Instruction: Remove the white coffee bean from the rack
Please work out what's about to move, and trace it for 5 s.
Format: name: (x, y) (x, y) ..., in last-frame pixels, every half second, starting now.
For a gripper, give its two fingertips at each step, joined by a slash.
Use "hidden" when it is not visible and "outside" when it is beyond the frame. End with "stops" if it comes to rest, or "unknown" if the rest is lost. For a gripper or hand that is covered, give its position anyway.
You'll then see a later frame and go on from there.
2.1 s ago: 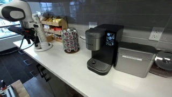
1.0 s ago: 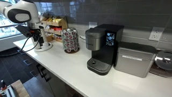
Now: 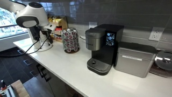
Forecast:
gripper: (52, 43)/(48, 38) (57, 42)/(55, 35) (60, 42)/(59, 34) (60, 41)/(60, 33) (61, 40)/(61, 31) (64, 39)/(64, 31) (65, 38)/(65, 31) (66, 37)/(66, 32) stops

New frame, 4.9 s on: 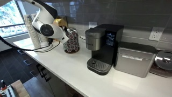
gripper: (67, 37)/(67, 32) (66, 37)/(67, 32) (67, 37)/(67, 32) (67, 37)/(68, 32) (68, 37)/(68, 32) (68, 37)/(69, 32) (68, 37)/(69, 32) (69, 37)/(69, 32) (69, 36)/(69, 31) (69, 39)/(68, 34) (67, 47)/(66, 43)

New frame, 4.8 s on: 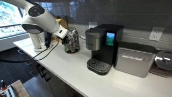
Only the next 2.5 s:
white coffee pod: (67, 44) (64, 52) (60, 58) (58, 60) (59, 63) (60, 64)
gripper: (68, 43)/(67, 39) (64, 53)/(63, 49) (60, 57)/(59, 55) (59, 59)/(57, 57) (59, 62)/(58, 59) (60, 62)/(58, 59)

